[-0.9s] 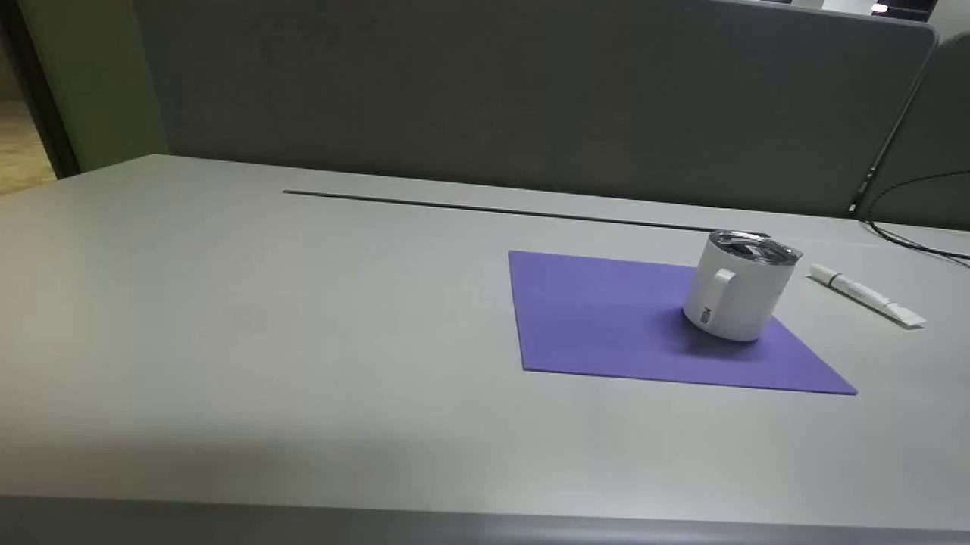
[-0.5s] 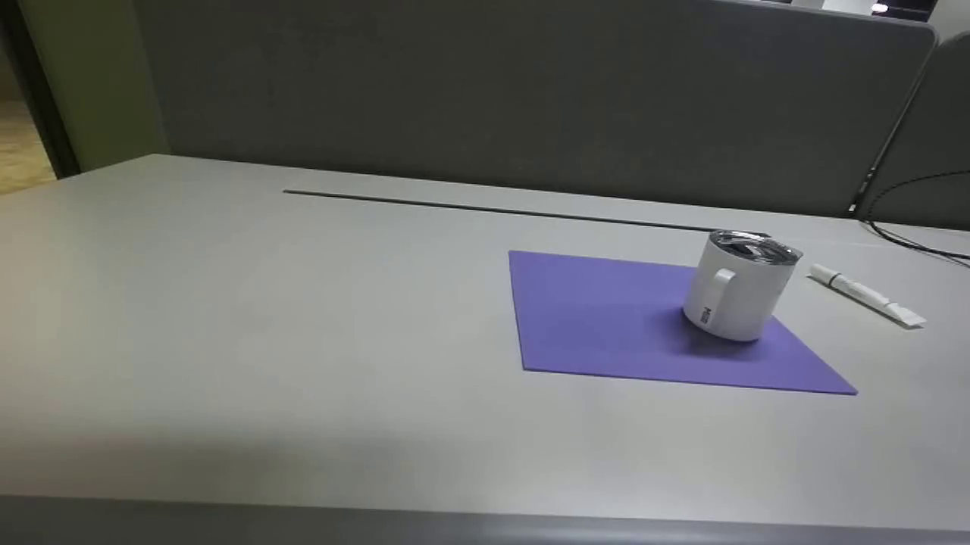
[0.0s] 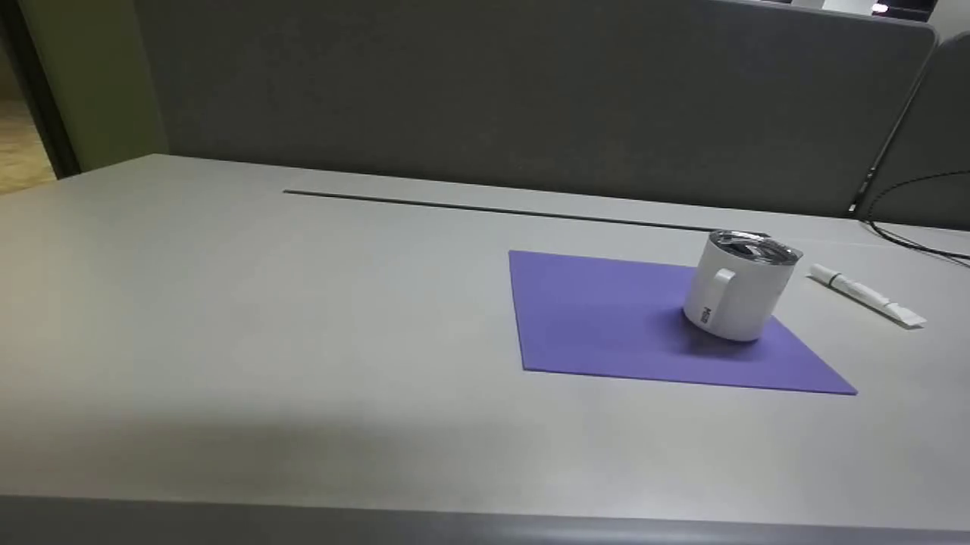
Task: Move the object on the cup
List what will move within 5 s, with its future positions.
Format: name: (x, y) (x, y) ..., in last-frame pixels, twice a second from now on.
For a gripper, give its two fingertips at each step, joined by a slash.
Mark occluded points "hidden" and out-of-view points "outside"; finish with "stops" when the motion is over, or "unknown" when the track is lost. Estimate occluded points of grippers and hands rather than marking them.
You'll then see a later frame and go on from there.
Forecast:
black robot gripper: outside (722, 5)/(731, 5) (744, 75)/(756, 78) (756, 94)/(768, 98) (754, 149)/(766, 153) (738, 209)/(749, 213) (734, 233)/(745, 237) (736, 247)/(747, 250) (753, 246)/(764, 250) (754, 248)/(765, 252) (744, 225)/(754, 228)

